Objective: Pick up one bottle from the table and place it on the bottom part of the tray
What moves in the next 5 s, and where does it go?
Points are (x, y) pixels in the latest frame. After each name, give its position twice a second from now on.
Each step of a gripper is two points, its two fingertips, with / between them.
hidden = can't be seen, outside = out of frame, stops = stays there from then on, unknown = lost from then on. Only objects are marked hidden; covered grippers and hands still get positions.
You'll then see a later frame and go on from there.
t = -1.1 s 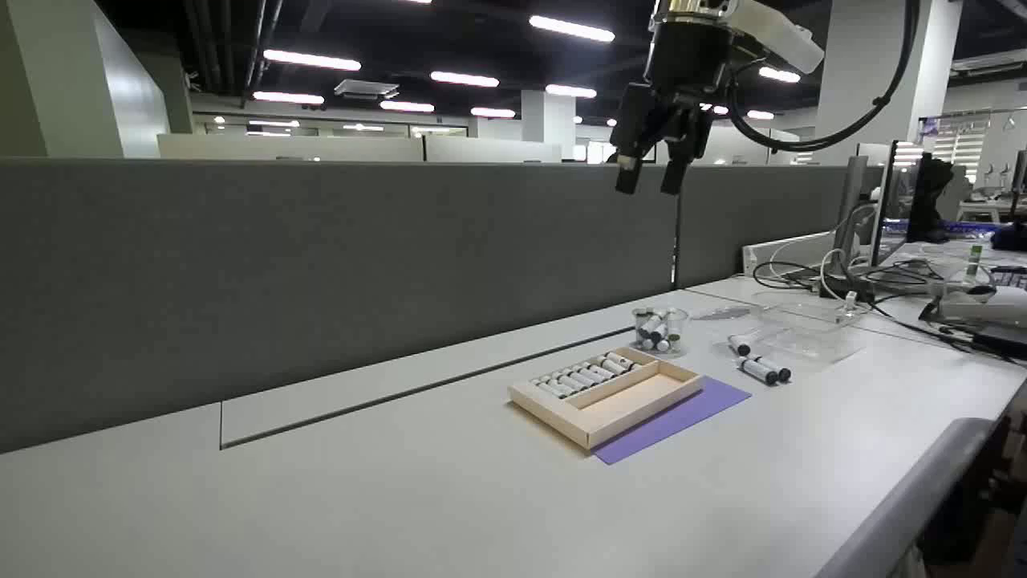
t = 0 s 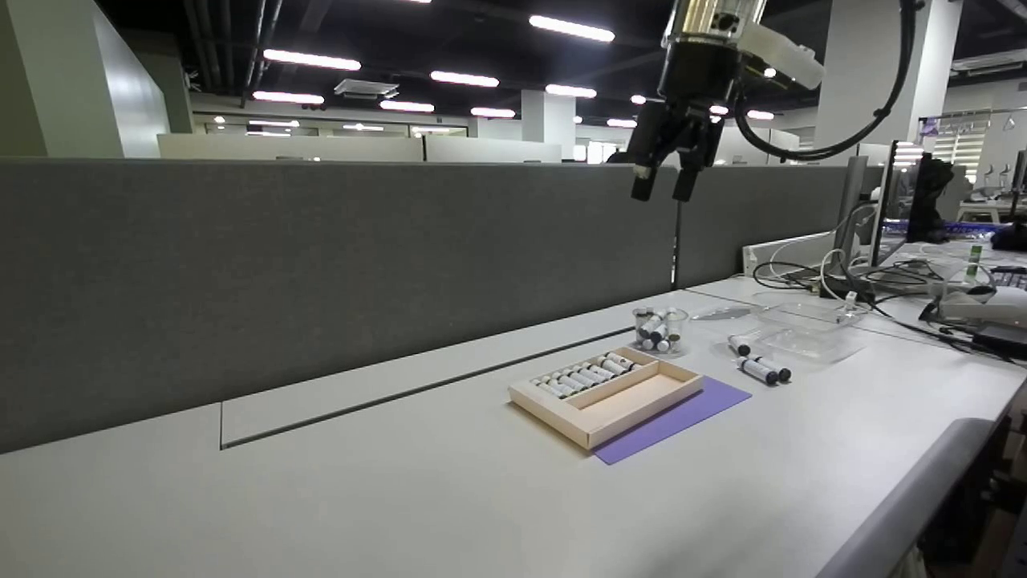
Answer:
white bottle with dark cap: (757, 371) (757, 371) (757, 371) (757, 371) (757, 371) (757, 371) (757, 371) (757, 371) (749, 369) (724, 356) (699, 343)
black two-finger gripper: (642, 199)/(680, 201) (690, 236)/(719, 228) (693, 245)/(721, 236) (692, 258)/(723, 248) (700, 294)/(733, 284) (716, 336)/(753, 325) (726, 361)/(767, 351) (723, 368)/(763, 360) (725, 377)/(756, 368) (709, 364)/(733, 356) (694, 351)/(710, 345)

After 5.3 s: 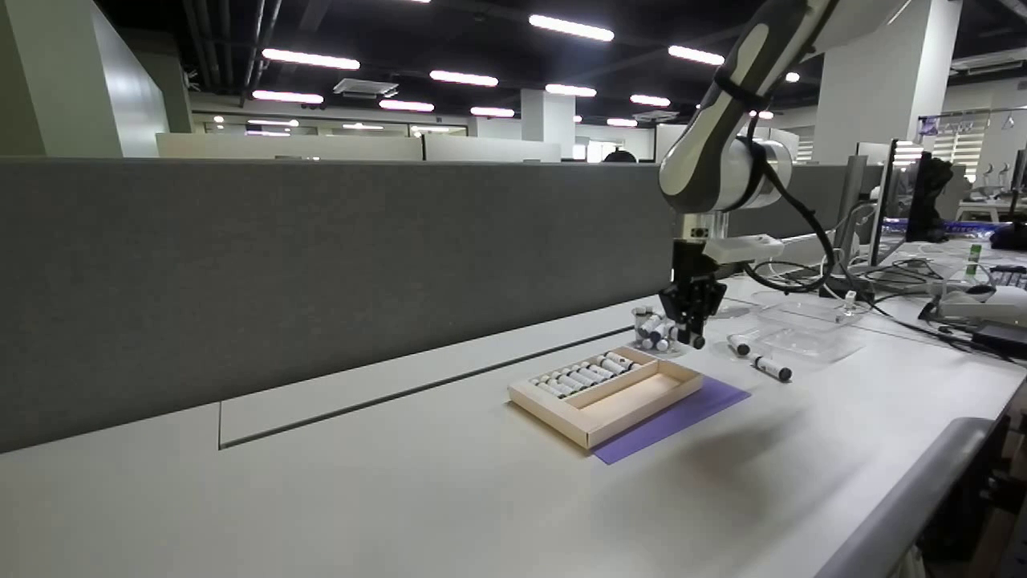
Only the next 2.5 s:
white bottle with dark cap: (685, 336) (669, 356) (660, 369) (661, 374) (659, 379) (657, 384)
black two-finger gripper: (685, 344)/(698, 339) (670, 365)/(682, 359) (662, 379)/(673, 373) (662, 377)/(675, 370) (659, 363)/(678, 354) (656, 348)/(681, 338)

